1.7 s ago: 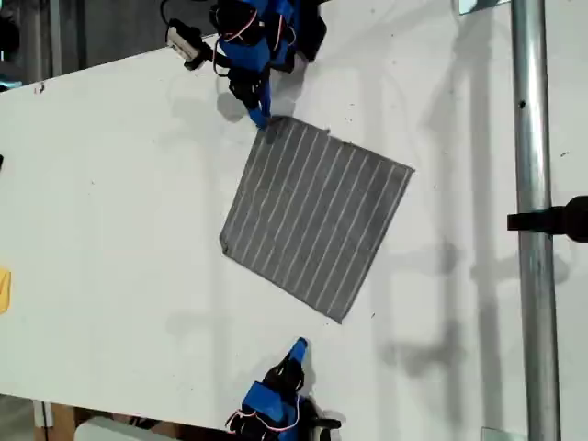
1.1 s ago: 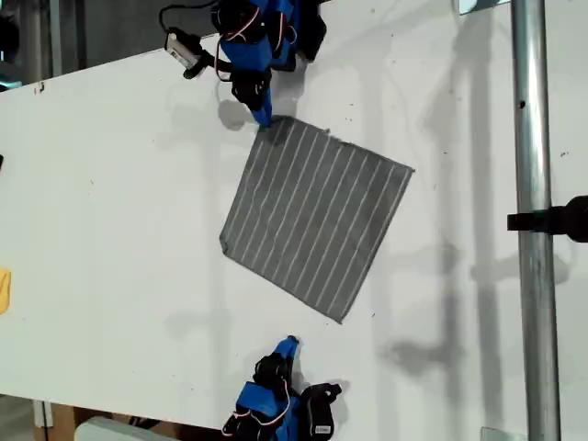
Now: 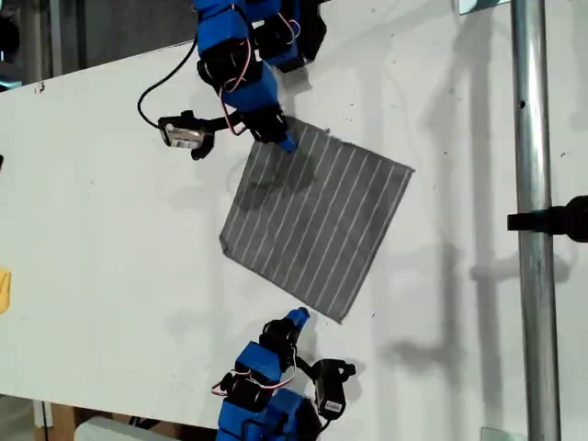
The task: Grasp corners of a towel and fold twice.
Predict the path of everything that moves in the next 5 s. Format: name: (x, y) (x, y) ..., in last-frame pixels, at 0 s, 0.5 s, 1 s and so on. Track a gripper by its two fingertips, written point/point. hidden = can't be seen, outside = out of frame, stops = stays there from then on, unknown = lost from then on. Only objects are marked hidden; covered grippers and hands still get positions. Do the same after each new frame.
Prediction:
robot's left gripper: (304, 304)/(304, 304) (306, 306)/(306, 306) (307, 304)/(307, 304) (307, 304)/(307, 304) (308, 304)/(308, 305) (312, 305)/(310, 316) (328, 310)/(319, 328) (342, 304)/(334, 323) (344, 299)/(343, 300) (329, 306)/(329, 307) (307, 301)/(307, 302)
robot's right gripper: (287, 143)/(287, 143) (334, 161)/(335, 162) (350, 164)/(370, 184) (363, 161)/(384, 180) (376, 167)/(386, 178) (379, 176)/(379, 176) (378, 176)/(378, 177) (378, 176)/(378, 177) (378, 177)/(378, 177) (375, 189)/(375, 189) (353, 174)/(353, 175)

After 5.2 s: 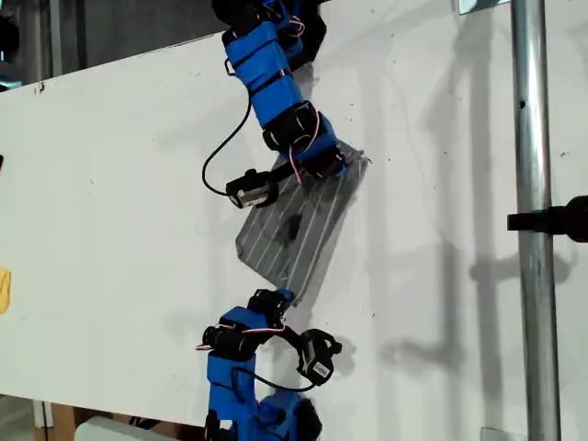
grey striped towel: (300, 212) (290, 204) (273, 200) stops
robot's left gripper: (293, 292)/(293, 293) (255, 269)/(255, 269) (224, 257)/(224, 257) (230, 254)/(230, 255) (247, 258)/(247, 258) (250, 271)/(245, 284) (237, 283)/(232, 300) (243, 302)/(237, 316) (290, 328)/(282, 343) (297, 332)/(289, 346) (296, 335)/(289, 349)
robot's right gripper: (335, 164)/(336, 164) (291, 127)/(291, 128) (262, 112)/(262, 112) (284, 107)/(284, 107) (302, 121)/(302, 121) (310, 132)/(312, 143) (299, 105)/(302, 130) (316, 65)/(316, 103) (333, 82)/(326, 126) (321, 94)/(309, 133) (315, 113)/(305, 148)

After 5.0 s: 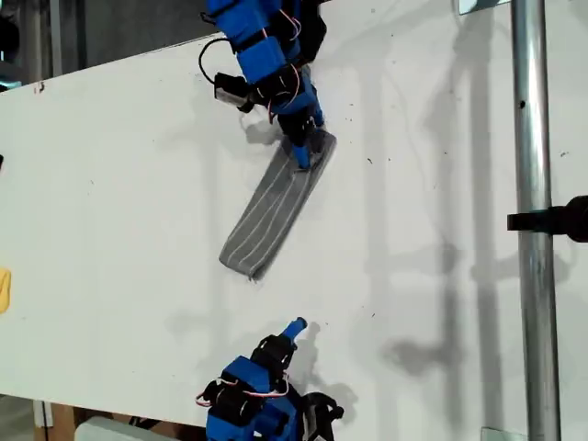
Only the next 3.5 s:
grey striped towel: (277, 199) (275, 196) (282, 175) (277, 200) (269, 233) (270, 243) stops
robot's left gripper: (296, 335)/(289, 349) (296, 338)/(289, 351) (295, 337)/(289, 348) (296, 333)/(291, 343) (297, 329)/(292, 338) (298, 323)/(293, 331) (283, 319)/(283, 322) (282, 330)/(282, 330)
robot's right gripper: (315, 113)/(305, 148) (297, 118)/(293, 133) (294, 103)/(294, 103) (262, 155)/(262, 155) (246, 216)/(246, 217) (227, 237)/(225, 245) (262, 143)/(262, 143) (271, 113)/(271, 114)

